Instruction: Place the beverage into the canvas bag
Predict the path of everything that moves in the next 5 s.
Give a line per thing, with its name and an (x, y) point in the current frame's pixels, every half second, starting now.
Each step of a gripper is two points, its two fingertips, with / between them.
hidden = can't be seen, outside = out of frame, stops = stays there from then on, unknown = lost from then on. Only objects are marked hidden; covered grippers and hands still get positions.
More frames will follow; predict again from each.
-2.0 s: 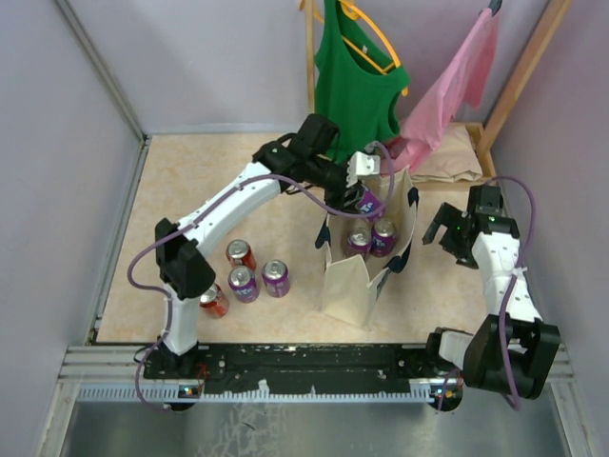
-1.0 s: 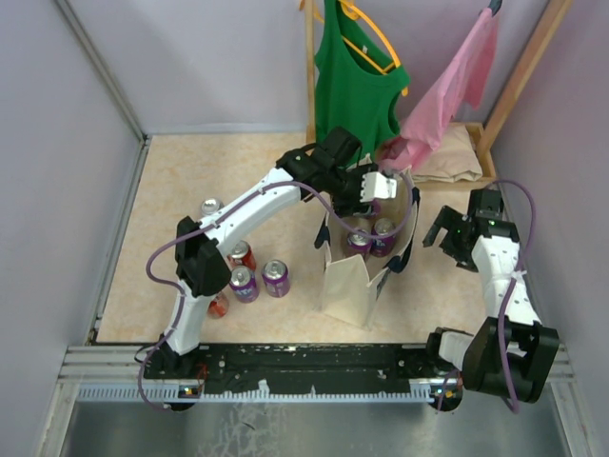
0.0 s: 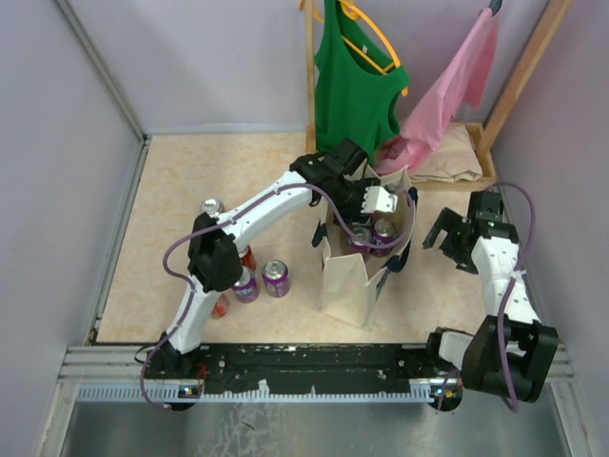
robot's left gripper: (363, 204)/(358, 226) (363, 203)/(358, 226) (364, 202)/(358, 227) (368, 199)/(362, 224) (358, 151)/(362, 178) (253, 149)/(270, 166) (216, 188)/(239, 196) (237, 193)/(255, 208) (275, 240)/(276, 266) (283, 256)/(281, 282) (280, 267)/(280, 284)
robot's right gripper: (427, 247)/(457, 265) (427, 248)/(457, 266) (427, 248)/(457, 266) (428, 248)/(457, 266) (427, 246)/(457, 265) (429, 235)/(459, 254) (431, 235)/(461, 254) (429, 244)/(458, 264) (429, 244)/(458, 264) (428, 250)/(457, 269) (428, 251)/(459, 269)

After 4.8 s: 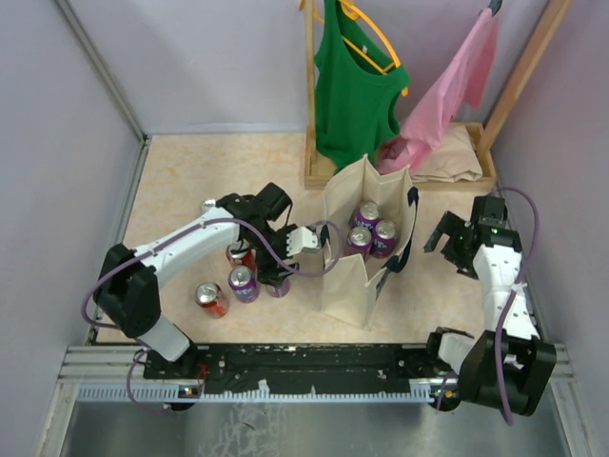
purple soda can: (276, 278) (277, 275) (310, 174) (343, 175) (368, 228) (375, 248) (374, 249) (374, 254) (374, 260) stops
robot's left gripper: (281, 261)/(281, 287) (280, 261)/(281, 281) (290, 153)/(302, 174) (358, 171)/(360, 197) (368, 213)/(364, 237) (373, 240)/(365, 261) (376, 240)/(367, 261) (376, 246)/(368, 267) (376, 251)/(368, 271) (380, 247)/(372, 270) (391, 233)/(382, 261)

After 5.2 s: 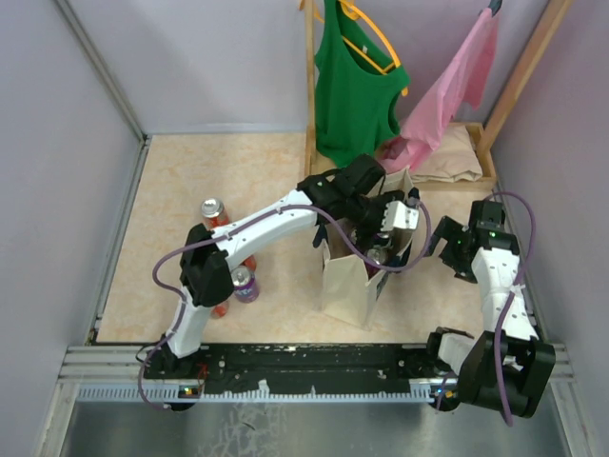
red cola can: (241, 256) (241, 256) (241, 256) (241, 256) (241, 256) (287, 228) (335, 198) (358, 211) (338, 240) (329, 255) (334, 251)
robot's left gripper: (393, 220)/(386, 249) (302, 122)/(322, 149) (240, 211)/(260, 231) (233, 237)/(252, 255) (230, 246)/(249, 263) (240, 235)/(253, 248) (282, 110)/(297, 129) (346, 198)/(344, 223) (332, 233)/(323, 256) (327, 244)/(313, 268) (335, 236)/(323, 258)
robot's right gripper: (425, 255)/(456, 274) (426, 256)/(456, 274) (428, 252)/(458, 271) (428, 253)/(459, 271) (429, 252)/(459, 271) (429, 252)/(460, 270) (429, 252)/(460, 271) (428, 254)/(458, 273) (427, 255)/(457, 274) (426, 257)/(456, 275) (444, 216)/(476, 235)

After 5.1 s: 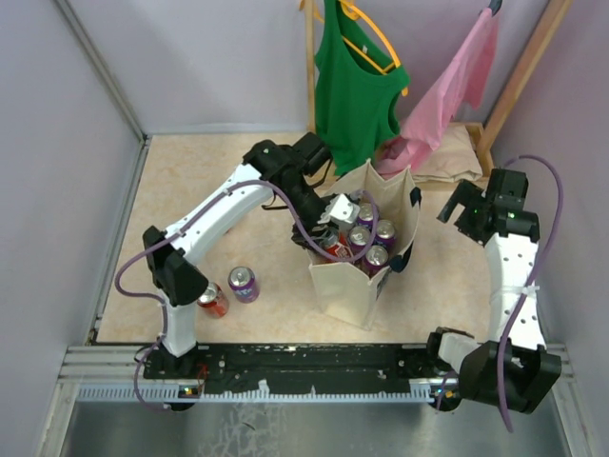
red cola can: (336, 248) (337, 247) (339, 248) hidden hidden hidden hidden hidden (348, 264) stops
robot's left gripper: (336, 234)/(324, 254) (340, 234)/(330, 252) (340, 238)/(332, 255) (346, 242)/(339, 261) (348, 247)/(343, 265) (347, 250)/(342, 268) (346, 248)/(340, 271) (348, 240)/(340, 266) (351, 214)/(348, 244) (332, 144)/(346, 175) (238, 113)/(265, 138)
robot's right gripper: (443, 218)/(476, 237) (442, 222)/(474, 241) (440, 225)/(472, 244) (438, 230)/(470, 249) (438, 231)/(469, 250) stops

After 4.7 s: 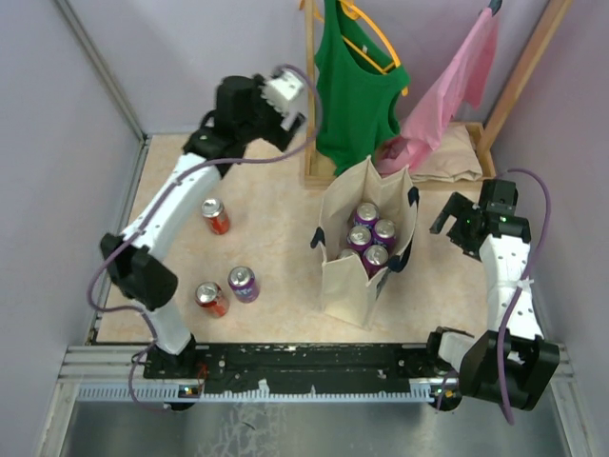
purple soda can: (244, 284) (244, 284) (244, 284) (244, 284) (244, 284) (291, 253) (347, 218) (369, 232) (367, 261) (366, 267) (365, 267)
robot's left gripper: (273, 105)/(299, 129) (251, 201)/(263, 227) (253, 258)/(257, 289) (245, 257)/(251, 287) (242, 269)/(247, 290) (276, 141)/(289, 164) (359, 178)/(360, 204) (368, 217)/(362, 241) (371, 248)/(359, 271) (369, 256)/(357, 277) (369, 256)/(357, 276)
robot's right gripper: (434, 231)/(465, 251) (434, 231)/(465, 251) (434, 232)/(465, 252) (435, 232)/(466, 251) (435, 233)/(466, 252) (434, 234)/(465, 253) (432, 238)/(463, 257) (430, 241)/(461, 261) (428, 247)/(458, 267) (428, 253)/(458, 273) (429, 254)/(459, 274)

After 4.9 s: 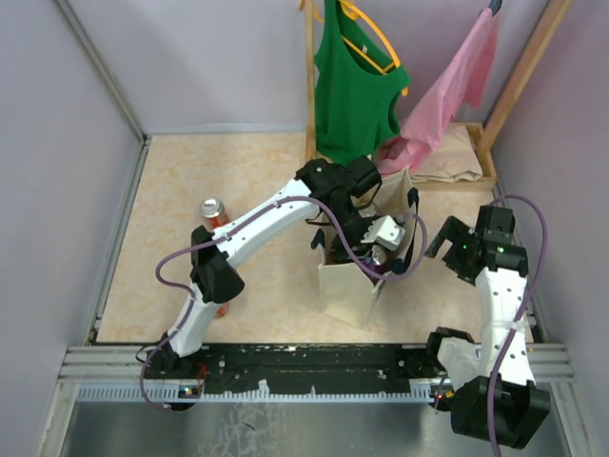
robot's left gripper: (368, 254)/(356, 274) (369, 267)/(356, 286) (371, 276)/(360, 295) (370, 281)/(360, 299) (368, 282)/(359, 301) (372, 274)/(360, 298) (383, 244)/(372, 274) (274, 129)/(290, 165) (212, 256)/(224, 283) (204, 282)/(215, 310) (208, 289)/(214, 303)
robot's right gripper: (429, 254)/(459, 274) (430, 254)/(461, 275) (430, 255)/(461, 275) (430, 255)/(461, 276) (430, 255)/(461, 276) (430, 255)/(461, 276) (430, 253)/(460, 274) (433, 242)/(464, 263) (433, 241)/(465, 260) stops

